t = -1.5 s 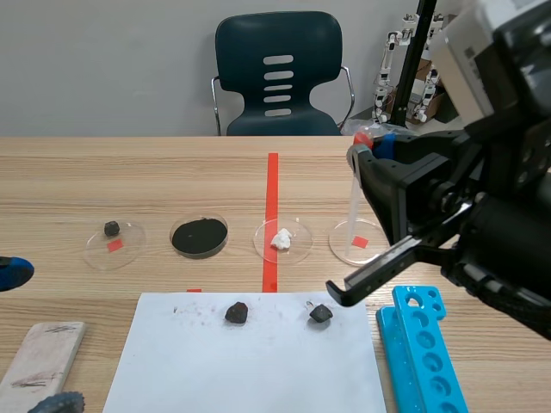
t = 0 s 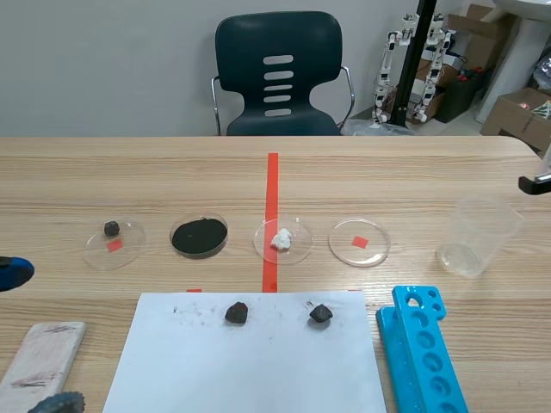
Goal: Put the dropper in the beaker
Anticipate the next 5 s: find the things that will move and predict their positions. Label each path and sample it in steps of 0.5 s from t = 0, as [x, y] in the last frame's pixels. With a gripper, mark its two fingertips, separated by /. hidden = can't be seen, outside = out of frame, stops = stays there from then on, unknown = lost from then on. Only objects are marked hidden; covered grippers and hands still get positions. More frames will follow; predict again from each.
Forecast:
clear plastic dropper with red bulb: [548, 157] [532, 144] [517, 165] [488, 190] [470, 207] [463, 208] stops
robot's right gripper: outside [549, 107]/outside [528, 146]/[530, 145] [491, 173]/[492, 172] [469, 183]/[484, 179] [441, 190]/[511, 172] [441, 190]/[511, 172] [441, 197]/[510, 179] stops

